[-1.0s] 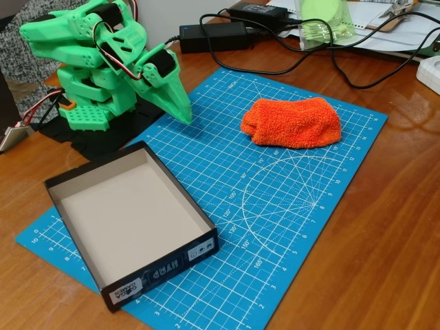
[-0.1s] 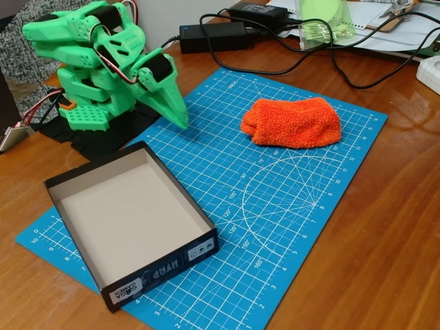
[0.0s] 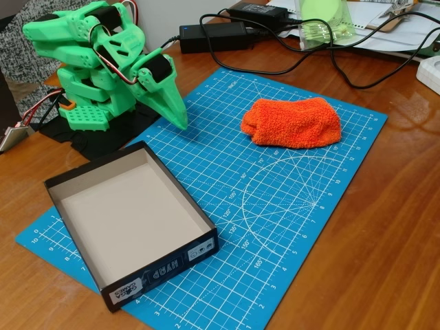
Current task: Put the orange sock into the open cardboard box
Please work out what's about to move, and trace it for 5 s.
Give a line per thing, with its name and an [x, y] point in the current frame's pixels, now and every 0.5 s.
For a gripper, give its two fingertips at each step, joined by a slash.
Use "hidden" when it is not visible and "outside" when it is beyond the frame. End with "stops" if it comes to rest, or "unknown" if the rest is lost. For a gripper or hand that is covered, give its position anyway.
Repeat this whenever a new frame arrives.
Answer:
orange sock: [292, 123] [292, 123] [292, 123] [293, 124] [300, 123] [306, 112] [239, 126] [172, 140] [129, 159] [142, 213] [143, 217]
gripper: [185, 127]/[185, 127] [200, 108]/[200, 108] [279, 85]/[290, 73] [281, 114]/[283, 98] [299, 142]/[299, 138] [324, 81]/[325, 80] [238, 59]/[240, 58] [147, 119]/[149, 119] [123, 139]/[124, 138] [117, 142]/[168, 131] [190, 96]/[215, 80]

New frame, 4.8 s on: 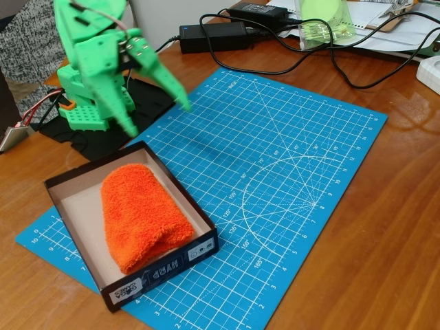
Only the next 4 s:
gripper: [135, 136]/[186, 120] [182, 87]/[194, 77] [172, 121]/[173, 120] [174, 131]/[174, 131] [178, 128]/[178, 128] [180, 131]/[180, 131] stops

